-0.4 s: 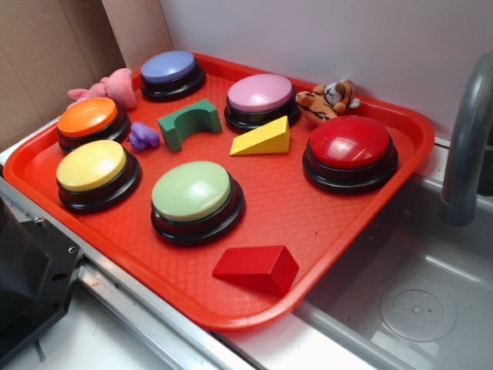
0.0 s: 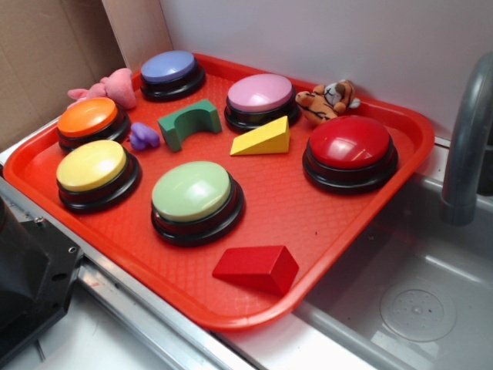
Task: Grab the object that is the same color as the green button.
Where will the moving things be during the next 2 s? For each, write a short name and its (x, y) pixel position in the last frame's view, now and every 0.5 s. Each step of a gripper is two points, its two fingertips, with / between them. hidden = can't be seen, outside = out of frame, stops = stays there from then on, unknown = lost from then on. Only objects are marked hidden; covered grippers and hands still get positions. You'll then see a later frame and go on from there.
robot's right gripper: outside (73, 15)/(112, 26) (160, 75)/(196, 90) (170, 113)/(204, 132) (177, 123)/(202, 137)

